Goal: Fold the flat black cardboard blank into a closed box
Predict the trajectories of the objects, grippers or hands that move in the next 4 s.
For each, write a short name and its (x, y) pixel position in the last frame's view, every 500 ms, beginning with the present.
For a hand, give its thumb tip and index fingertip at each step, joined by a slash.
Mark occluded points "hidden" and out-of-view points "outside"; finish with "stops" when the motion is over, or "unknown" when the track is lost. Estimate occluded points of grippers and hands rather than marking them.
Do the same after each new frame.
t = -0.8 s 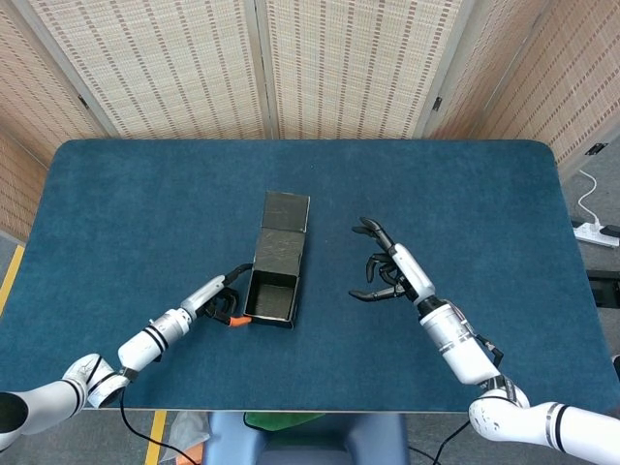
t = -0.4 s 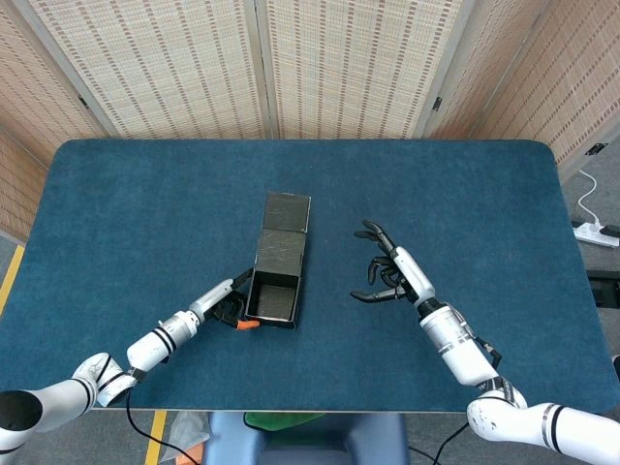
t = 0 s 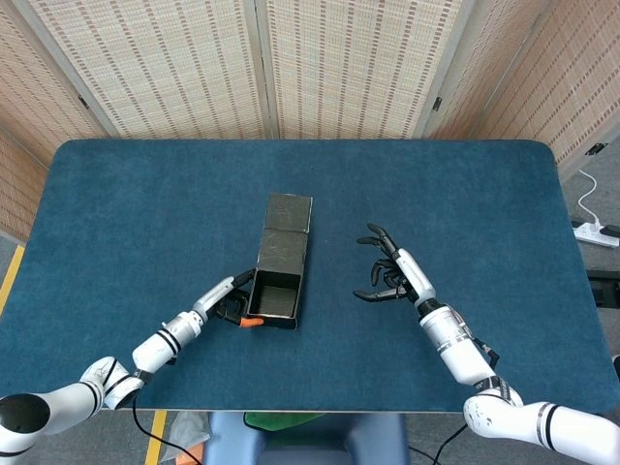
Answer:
black cardboard box: (280, 267) (269, 258) (274, 275) (272, 297) (265, 306) (262, 306) (265, 302) (264, 288) (267, 289)
left robot hand: (263, 322)/(258, 270) (255, 319)/(243, 264) (261, 323)/(252, 265) (255, 320)/(256, 265) (250, 318)/(253, 262) (236, 320)/(237, 263) (220, 318)/(218, 261) (213, 307)/(207, 247) (205, 303)/(200, 242)
right robot hand: (354, 293)/(356, 240) (316, 270)/(323, 230) (291, 241)/(275, 201) (271, 288)/(261, 229) (265, 310)/(254, 245) (265, 314)/(250, 253) (269, 314)/(249, 261) (274, 308)/(257, 277) (277, 302)/(261, 271)

